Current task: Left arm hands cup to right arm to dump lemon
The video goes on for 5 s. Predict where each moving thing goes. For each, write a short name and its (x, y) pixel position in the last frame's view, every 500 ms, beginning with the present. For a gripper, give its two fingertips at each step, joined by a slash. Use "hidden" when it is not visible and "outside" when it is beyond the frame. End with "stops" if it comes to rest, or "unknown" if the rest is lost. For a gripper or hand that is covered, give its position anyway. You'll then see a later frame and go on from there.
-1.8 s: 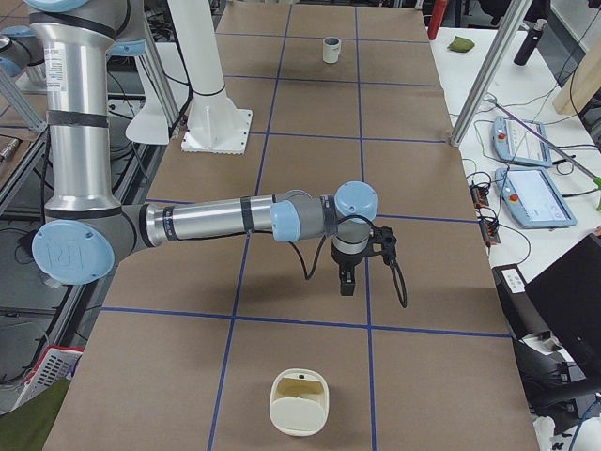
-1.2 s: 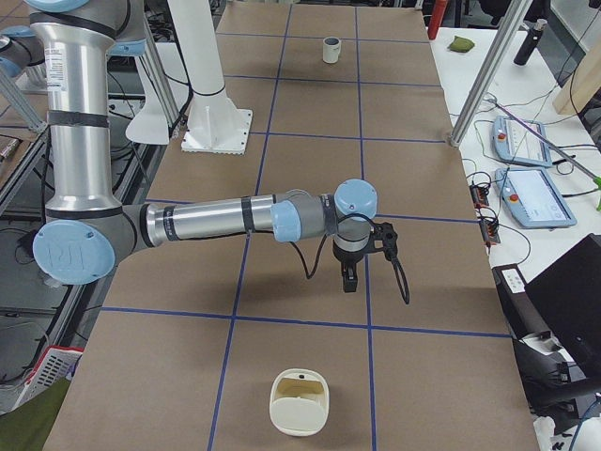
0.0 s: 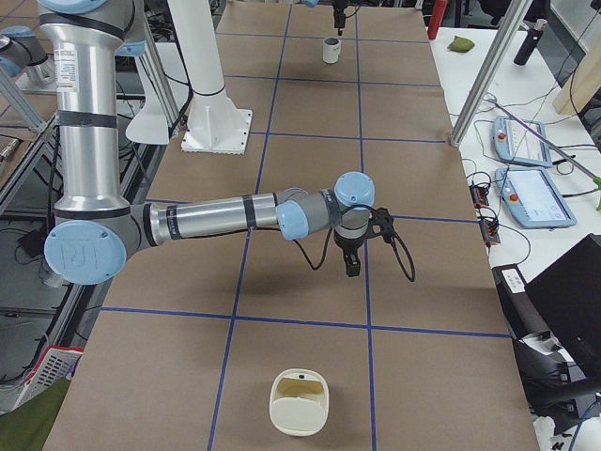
white mug: (332, 50) (332, 50) (334, 49) (339, 48) (345, 47) (350, 54) (355, 67) (359, 79) (365, 86) (361, 90) (353, 93)
robot's left gripper: (336, 31)/(339, 38) (333, 37)/(335, 44) (330, 40)/(331, 46) (331, 44)/(331, 44) (341, 40)/(341, 40) (345, 48)/(346, 48) (349, 60)/(349, 61) (355, 70)/(355, 71) (360, 77)/(361, 78) (355, 84)/(356, 84) (349, 86)/(350, 86)
robot's right gripper: (343, 244)/(350, 272) (342, 243)/(349, 271) (341, 242)/(348, 270) (341, 238)/(349, 265) (345, 212)/(351, 238) (353, 177)/(359, 201) (352, 144)/(360, 164) (340, 117)/(350, 133) (328, 104)/(338, 118) (322, 91)/(331, 105) (325, 91)/(333, 105)

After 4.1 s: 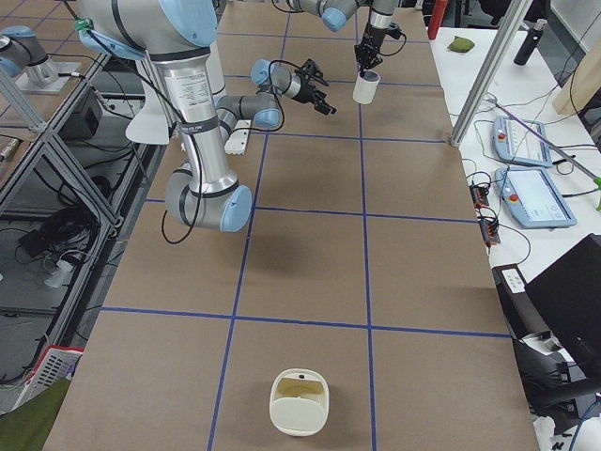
white mug: (366, 87) (359, 91) (351, 94) (344, 95) (339, 95) (335, 94) stops
robot's left gripper: (360, 79)/(360, 79) (354, 84)/(354, 85) (346, 86)/(347, 86) (339, 88)/(339, 88) (335, 86)/(336, 86) (330, 86)/(331, 86) (327, 85)/(328, 86) (326, 86)/(327, 86) (326, 85)/(327, 86) (319, 69)/(331, 81) (326, 57)/(339, 67)

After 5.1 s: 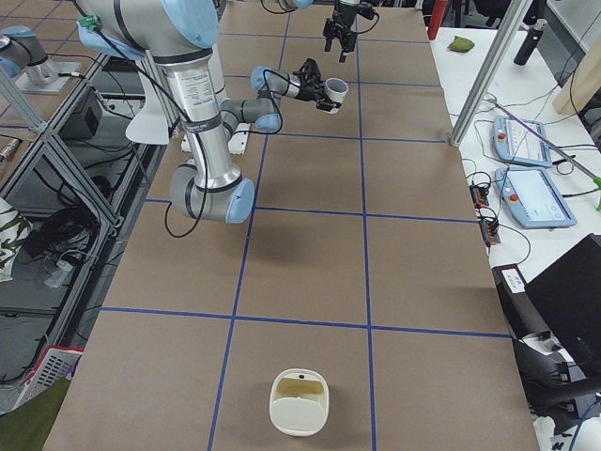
white mug: (333, 96) (341, 105) (348, 123) (351, 154) (353, 186) (349, 223) (341, 263) (330, 305) (321, 331) (313, 349) (315, 347)
yellow-green lemon: hidden hidden hidden hidden (350, 191) (346, 226) (337, 264) (326, 303) hidden hidden hidden
robot's right gripper: (334, 92)/(340, 106) (344, 94)/(348, 112) (351, 117)/(353, 138) (353, 153)/(353, 174) (359, 178)/(356, 201) (358, 211)/(351, 237) (353, 272)/(345, 301) (342, 295)/(332, 325) (330, 319)/(315, 345) (330, 338)/(312, 355) (341, 335)/(322, 343)

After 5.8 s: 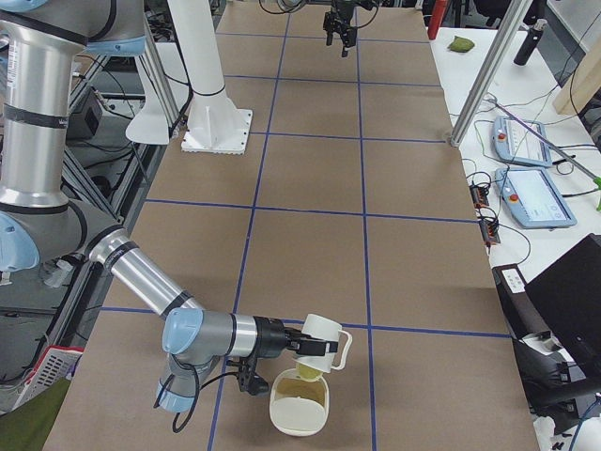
white mug: (319, 343) (317, 346) (315, 349) (313, 351) (324, 333) (336, 313) (383, 276) (413, 238) (416, 199) (414, 162) (388, 136)
yellow-green lemon: (309, 370) (304, 379) (298, 389) (293, 398) stops
robot's left gripper: (330, 49)/(344, 59) (331, 49)/(345, 59) (331, 48)/(345, 59) (331, 49)/(345, 60) (331, 49)/(345, 60) (331, 51)/(345, 62) (331, 52)/(344, 63) (331, 53)/(344, 64) (331, 54)/(344, 66) (335, 62)/(348, 74) (338, 67)/(351, 79)
robot's right gripper: (338, 347)/(318, 339) (329, 359)/(311, 343) (328, 361)/(311, 344) (330, 358)/(312, 341) (337, 350)/(318, 336) (355, 312)/(334, 314) (405, 266)/(382, 280) (421, 228)/(404, 252) (419, 202)/(412, 228) (416, 155)/(415, 176) (390, 132)/(390, 148)

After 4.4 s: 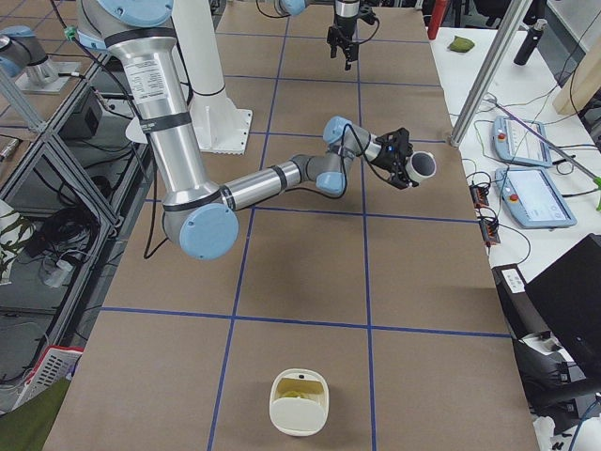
white mug: (419, 167) (392, 139) (372, 127) (352, 117) (348, 111) (345, 106) (342, 101) (342, 99) stops
robot's left gripper: (334, 61)/(347, 72) (337, 67)/(350, 78) (343, 69)/(355, 79) (343, 69)/(353, 80) (339, 74)/(350, 86) (337, 78)/(347, 89) (337, 80)/(345, 90) (337, 82)/(343, 90) stops
robot's right gripper: (420, 163)/(417, 186) (394, 134)/(394, 151) (372, 121)/(374, 136) (354, 113)/(357, 128) (345, 107)/(349, 120) (344, 100)/(348, 113) (344, 97)/(347, 110) (344, 94)/(347, 107) stops

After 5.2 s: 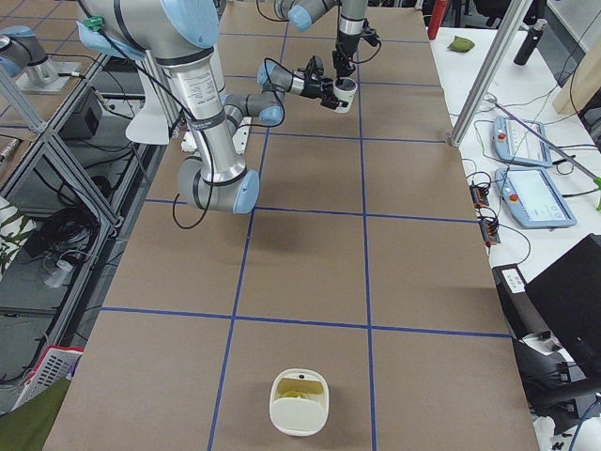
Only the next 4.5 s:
white mug: (344, 95) (344, 94) (344, 93) (351, 87) (365, 75) (365, 61) (355, 49) (341, 43) stops
robot's left gripper: (338, 86)/(339, 87) (338, 86)/(339, 87) (339, 85)/(340, 86) (347, 80)/(348, 80) (363, 66)/(363, 67) (365, 52)/(366, 53) (353, 40)/(353, 41) (339, 35)/(339, 35) stops
robot's right gripper: (344, 91)/(348, 105) (343, 91)/(347, 105) (340, 93)/(344, 108) (337, 91)/(341, 106) (337, 92)/(340, 107) (340, 95)/(344, 110) (352, 106)/(357, 121) (362, 115)/(367, 131) (373, 133)/(379, 150) (377, 144)/(384, 163)

